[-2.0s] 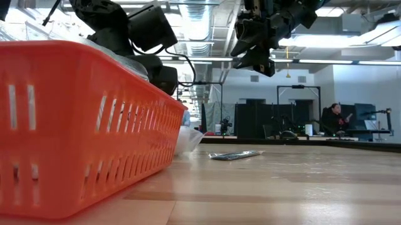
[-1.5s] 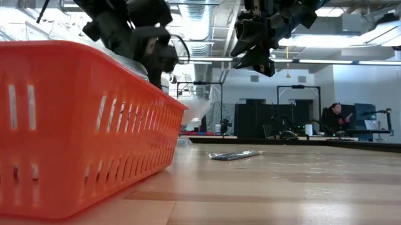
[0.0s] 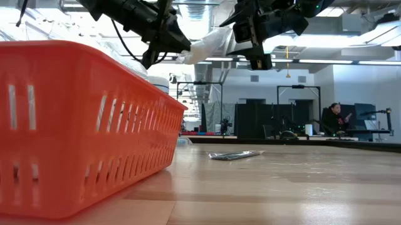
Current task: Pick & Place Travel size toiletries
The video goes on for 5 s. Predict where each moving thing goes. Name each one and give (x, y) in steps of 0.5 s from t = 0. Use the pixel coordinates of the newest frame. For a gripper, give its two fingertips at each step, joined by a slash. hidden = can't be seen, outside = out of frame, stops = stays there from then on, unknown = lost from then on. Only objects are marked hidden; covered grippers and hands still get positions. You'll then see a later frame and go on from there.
clear plastic vanity pack bag: (206, 46) (206, 47) (206, 48) (208, 53) (210, 58) hidden hidden hidden (226, 2) (221, 2) (212, 1)
robot's left gripper: (194, 53)/(194, 53) (196, 52)/(196, 52) (197, 50)/(197, 50) (196, 43)/(197, 40) (187, 43)/(191, 33) (187, 43)/(191, 33) (187, 24)/(186, 10) (202, 8)/outside (211, 0)/outside outside outside
robot's right gripper: (220, 29)/(227, 54) (220, 28)/(225, 51) (222, 37)/(223, 41) (224, 42)/(224, 42) (223, 43)/(223, 43) (220, 33)/(220, 33) outside outside outside outside outside

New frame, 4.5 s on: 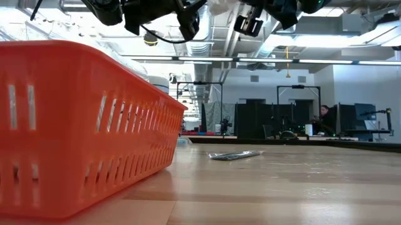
clear plastic vanity pack bag: (221, 2) (212, 1) hidden (221, 4) (209, 5) hidden hidden hidden hidden hidden hidden
robot's right gripper: outside outside outside outside outside/(217, 23) outside outside outside outside outside outside

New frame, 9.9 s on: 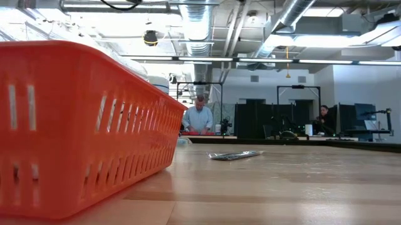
clear plastic vanity pack bag: hidden hidden (173, 2) (147, 18) (128, 34) (125, 45) (122, 55) (113, 60) (108, 60) (108, 61) (110, 64)
robot's left gripper: outside outside outside outside outside (134, 28)/(134, 28) (120, 56)/(120, 56) (127, 55)/(141, 45) (146, 23)/(163, 9) outside (162, 75)/(162, 75)

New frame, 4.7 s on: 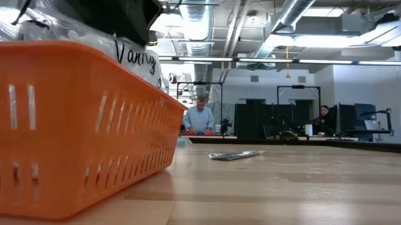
clear plastic vanity pack bag: (108, 62) (111, 65) (114, 68) (117, 70) stops
robot's left gripper: (147, 39)/(147, 39) (167, 85)/(167, 85) (175, 54)/(175, 54) (166, 75)/(166, 75) (168, 88)/(168, 88) (205, 48)/(205, 48) (213, 81)/(213, 81) (189, 111)/(189, 111) (199, 103)/(199, 103) (202, 100)/(202, 100) (203, 100)/(203, 99)
robot's right gripper: outside outside outside outside outside outside (256, 48)/(259, 68) (270, 117)/(268, 121) (260, 133)/(260, 133) (278, 168)/(278, 168) (244, 158)/(244, 158)

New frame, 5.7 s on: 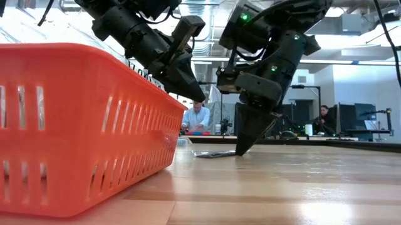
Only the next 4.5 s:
black comb in clear wrapper: (220, 154) (220, 154) (220, 154) (220, 154) (221, 153) (222, 152) (222, 151) (226, 149) (229, 146) (231, 145)
robot's left gripper: (203, 99)/(203, 99) (202, 101)/(202, 101) (198, 107)/(198, 107) (200, 105)/(200, 105) (203, 102)/(203, 102) (204, 116)/(208, 111) (210, 140)/(222, 124) (208, 142)/(221, 127) (235, 147)/(248, 130) (237, 143)/(241, 137)
robot's right gripper: (238, 154)/(238, 154) (252, 126)/(252, 126) (245, 151)/(245, 151) (234, 144)/(234, 144) (239, 153)/(239, 153) (243, 162)/(243, 162) (245, 164)/(245, 164) (245, 163)/(245, 163) (246, 164)/(246, 164) (247, 165)/(247, 165)

